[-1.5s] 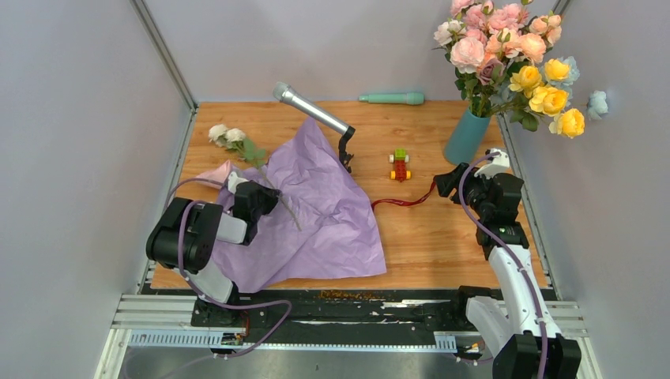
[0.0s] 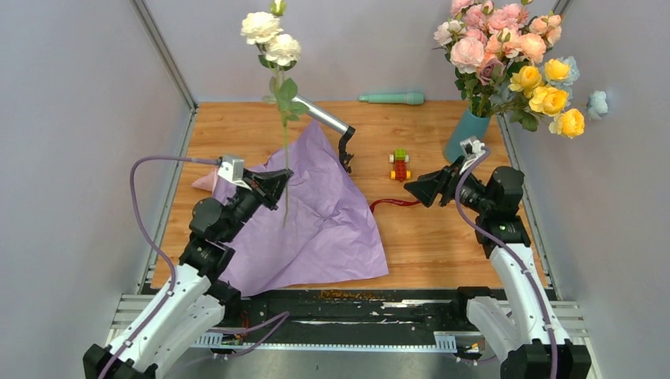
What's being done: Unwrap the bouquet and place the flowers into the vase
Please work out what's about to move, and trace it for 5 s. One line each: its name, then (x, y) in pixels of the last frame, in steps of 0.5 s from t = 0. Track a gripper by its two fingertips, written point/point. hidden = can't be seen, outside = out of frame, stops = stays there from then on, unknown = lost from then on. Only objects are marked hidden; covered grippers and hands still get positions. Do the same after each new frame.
white rose stem: (281, 96) (368, 133) (375, 137) (373, 138) (377, 128) (404, 99) (459, 68) (489, 50) (499, 46) (504, 46) (495, 50)
robot's left gripper: (292, 170)/(292, 170) (346, 206)/(346, 206) (356, 213)/(356, 213) (355, 213)/(355, 213) (347, 207)/(352, 213) (305, 173)/(330, 186) (246, 172)/(278, 180) (245, 176)/(276, 184) stops
robot's right gripper: (405, 184)/(417, 177) (374, 178)/(380, 162) (362, 173)/(369, 160) (360, 159)/(362, 157) (361, 158)/(361, 157) (406, 125)/(407, 124) (453, 90)/(455, 90) (484, 59)/(487, 59) (491, 54)/(493, 54) (491, 55)/(493, 55) (487, 59)/(489, 59)

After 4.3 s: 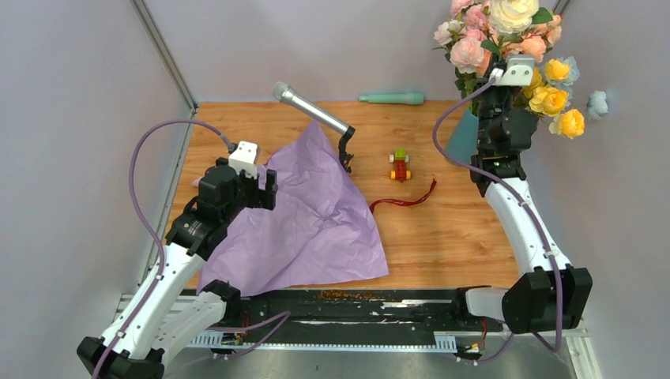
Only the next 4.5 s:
white rose stem: (508, 45) (500, 48) (489, 53) (485, 61) (484, 70) (479, 74) stops
robot's left gripper: (245, 178)/(276, 186) (246, 179)/(277, 187) (246, 180)/(277, 188) (247, 180)/(278, 188) (248, 180)/(278, 188) (248, 180)/(279, 188) (248, 180)/(279, 189) (248, 180)/(279, 188) (220, 177)/(254, 179) (204, 177)/(239, 175)
robot's right gripper: (495, 53)/(497, 53) (488, 57)/(490, 57) (480, 66)/(482, 66) (478, 79)/(480, 79) (478, 88)/(480, 88) (477, 94)/(479, 94) (468, 106)/(478, 106) (457, 118)/(483, 118) (454, 134)/(487, 136) (463, 151)/(502, 152)

